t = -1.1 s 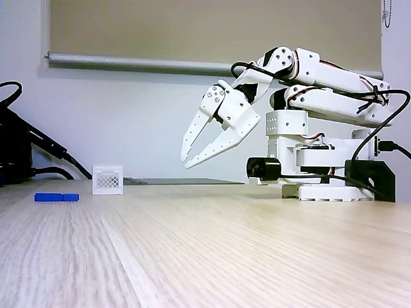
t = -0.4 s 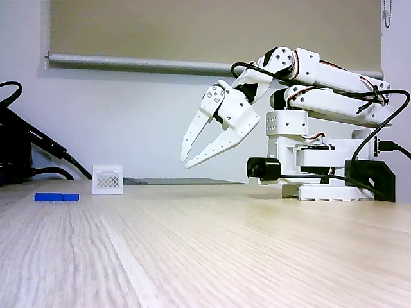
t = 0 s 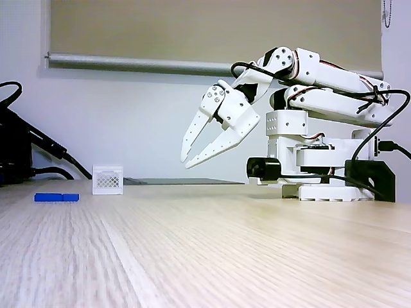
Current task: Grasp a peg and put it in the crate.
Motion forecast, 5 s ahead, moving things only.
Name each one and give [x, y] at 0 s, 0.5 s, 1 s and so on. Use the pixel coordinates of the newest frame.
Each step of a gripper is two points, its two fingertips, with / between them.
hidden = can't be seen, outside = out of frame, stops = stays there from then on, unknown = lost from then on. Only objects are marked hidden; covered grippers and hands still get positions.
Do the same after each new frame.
blue peg: [57, 197] [57, 197] [57, 197] [57, 197] [57, 197] [57, 197] [57, 197] [61, 189] [73, 167] [85, 146] [97, 145]
gripper: [182, 164]/[182, 163] [182, 164]/[182, 163] [191, 176]/[191, 175] [160, 158]/[160, 158] [112, 176]/[112, 176] [63, 180]/[62, 181] [58, 197]/[55, 200] [57, 198]/[56, 198] [43, 164]/[42, 164] [82, 121]/[80, 120] [94, 141]/[92, 140]

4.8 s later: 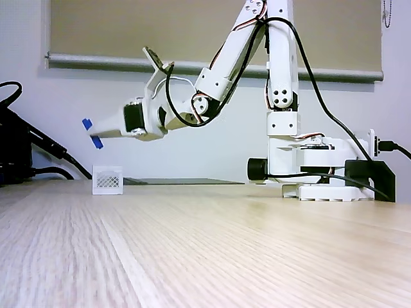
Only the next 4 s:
blue peg: [92, 133] [104, 163] [110, 181] stops
gripper: [93, 132]/[91, 132] [101, 156]/[98, 155] [105, 163]/[97, 161] [101, 136]/[101, 136] [128, 109]/[128, 109] [153, 114]/[152, 114] [179, 156]/[179, 156] [180, 158]/[180, 158] [181, 159]/[181, 159]

